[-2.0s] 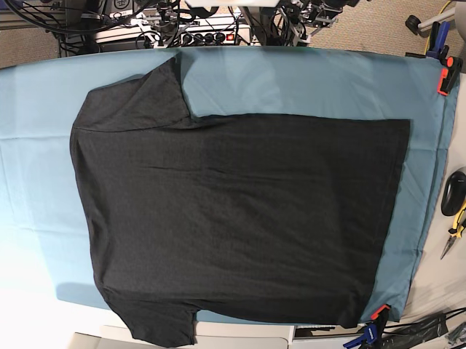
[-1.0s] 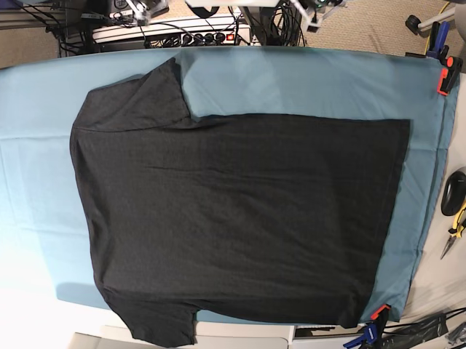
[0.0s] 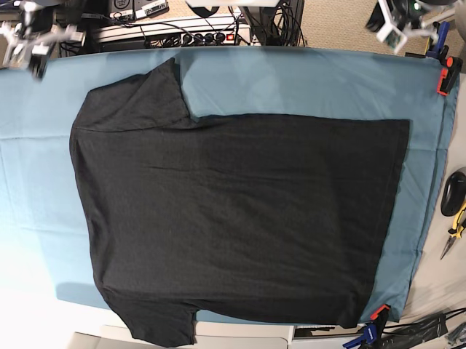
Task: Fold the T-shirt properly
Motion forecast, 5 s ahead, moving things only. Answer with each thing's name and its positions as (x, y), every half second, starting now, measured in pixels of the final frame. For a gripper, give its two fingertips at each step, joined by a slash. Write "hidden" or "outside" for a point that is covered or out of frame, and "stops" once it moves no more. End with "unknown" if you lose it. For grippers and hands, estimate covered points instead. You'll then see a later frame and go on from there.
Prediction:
robot's left gripper: (367, 31)/(366, 30) (369, 65)/(367, 64) (369, 76)/(368, 75) (369, 77)/(368, 76) (370, 78)/(369, 77) (380, 85)/(371, 78) (403, 129)/(394, 127) (437, 151)/(428, 150) (429, 146)/(422, 147) (412, 137)/(405, 139) (400, 134)/(394, 135)
robot's right gripper: (42, 69)/(42, 69) (58, 88)/(58, 87) (52, 82)/(51, 82) (85, 93)/(72, 89) (94, 101)/(86, 94) (114, 101)/(108, 98) (110, 98)/(109, 98) stops

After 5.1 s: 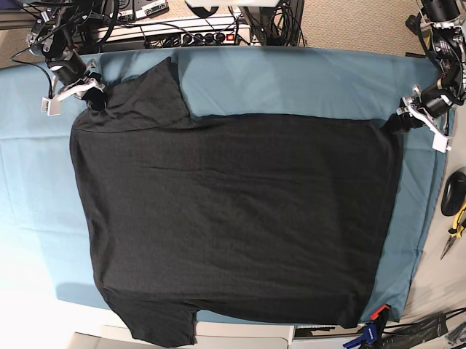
black T-shirt: (229, 208) (229, 207) (232, 198) (228, 167) (225, 153) (223, 156) (223, 172) (224, 179) (225, 190) (225, 197) (225, 199)
robot's left gripper: (399, 133)/(393, 134) (398, 132)/(397, 132) (420, 114)/(419, 114) (419, 77)/(418, 77) (418, 57)/(417, 57) (416, 73)/(415, 73) (400, 115)/(399, 114) (394, 138)/(393, 138) (409, 156)/(407, 156) stops
robot's right gripper: (107, 99)/(107, 99) (106, 101)/(106, 100) (94, 79)/(93, 79) (62, 36)/(61, 36) (61, 22)/(60, 22) (66, 52)/(65, 52) (76, 112)/(75, 112) (96, 149)/(96, 149) (97, 166)/(97, 166) (94, 178)/(93, 178) (91, 176)/(90, 175)

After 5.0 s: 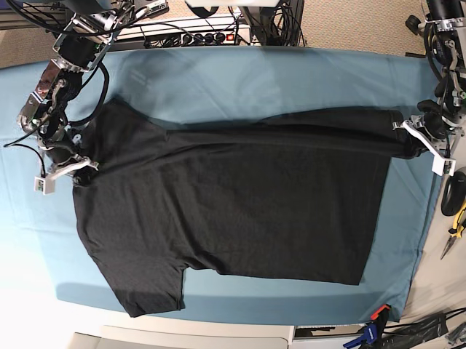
robot's left gripper: (411, 158)/(409, 158) (426, 156)/(408, 156) (425, 157)/(408, 156) (424, 157)/(407, 155) (424, 157)/(407, 155) (424, 156)/(407, 154) (419, 136)/(404, 137) (405, 118)/(392, 119) (400, 122)/(387, 122) (392, 122)/(391, 122) (397, 115)/(396, 115)
robot's right gripper: (91, 176)/(90, 175) (94, 174)/(78, 168) (68, 137)/(60, 126) (80, 143)/(73, 133) (84, 144)/(78, 137) (87, 142)/(80, 136) (84, 139)/(83, 138) (84, 139)/(83, 138) (84, 139)/(83, 138) (82, 141)/(82, 140) (69, 129)/(69, 129)

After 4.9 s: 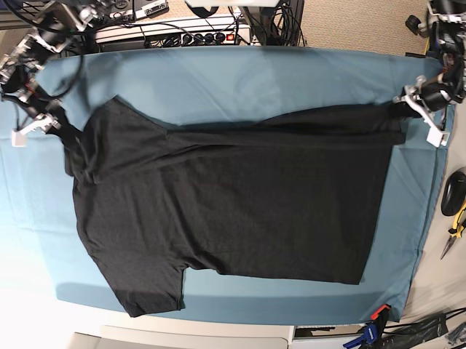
black T-shirt: (224, 198) (221, 180) (219, 165) (218, 159) stops
robot's left gripper: (394, 118)/(393, 118) (409, 109)/(408, 109) (409, 85)/(408, 85) (411, 87)/(400, 82) outside/(458, 165) (460, 185)/(444, 177) (456, 178)/(440, 171) (455, 177)/(439, 169) (456, 176)/(441, 169) (428, 192)/(413, 188) (391, 226)/(377, 228)
robot's right gripper: (79, 137)/(79, 136) (45, 109)/(44, 109) (48, 81)/(47, 80) (50, 85)/(43, 82) (28, 136)/(23, 133) (50, 220)/(37, 216) (61, 220)/(49, 212) (85, 209)/(73, 202) (93, 212)/(82, 206) (91, 208)/(90, 208) (93, 209)/(91, 208)

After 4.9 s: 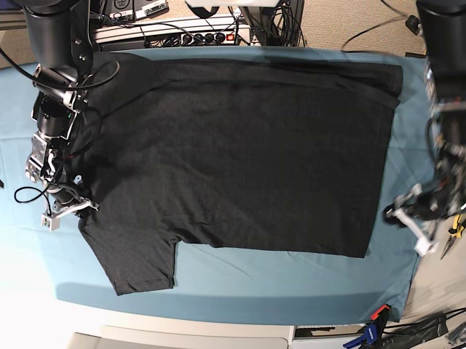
black T-shirt: (218, 159) (218, 159) (218, 159) (218, 159) (218, 159) (218, 159) (218, 159) (218, 153) (218, 148) (218, 140) (218, 134)
robot's left gripper: (397, 222)/(384, 224) (390, 246)/(375, 247) (387, 231)/(372, 233) (364, 237)/(349, 239) (361, 247)/(357, 248) (358, 251)/(357, 251) (365, 247)/(364, 247) (368, 240)/(367, 240) (392, 235)/(392, 235) (398, 198)/(398, 198) (404, 189)/(404, 189)
robot's right gripper: (93, 209)/(91, 208) (93, 208)/(91, 207) (92, 207)/(91, 206) (93, 207)/(91, 206) (93, 207)/(91, 206) (91, 206)/(90, 206) (85, 217)/(84, 217) (91, 194)/(90, 194) (79, 172)/(78, 172) (72, 164)/(72, 164) (81, 158)/(80, 158)

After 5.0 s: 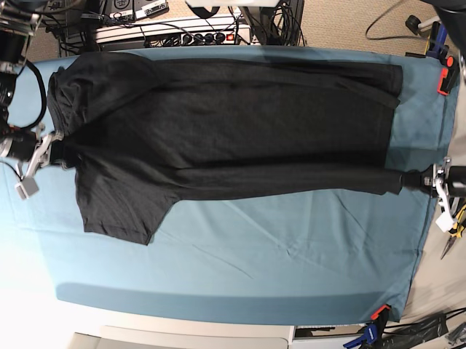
black T-shirt: (218, 134) (219, 123) (220, 117) stops
robot's left gripper: (404, 187)/(404, 187) (417, 171)/(416, 171) (426, 173)/(426, 173) (405, 138)/(404, 137) (417, 135)/(416, 135) (417, 132)/(408, 126) (436, 184)/(426, 175) (435, 181)/(424, 172) stops
robot's right gripper: (81, 156)/(80, 156) (76, 131)/(75, 132) (64, 127)/(63, 127) (80, 114)/(79, 114) (72, 110)/(71, 111) (74, 105)/(59, 113) (97, 177)/(82, 174) (105, 183)/(99, 181) (98, 188)/(83, 183) (108, 186)/(107, 185) (107, 190)/(107, 190)

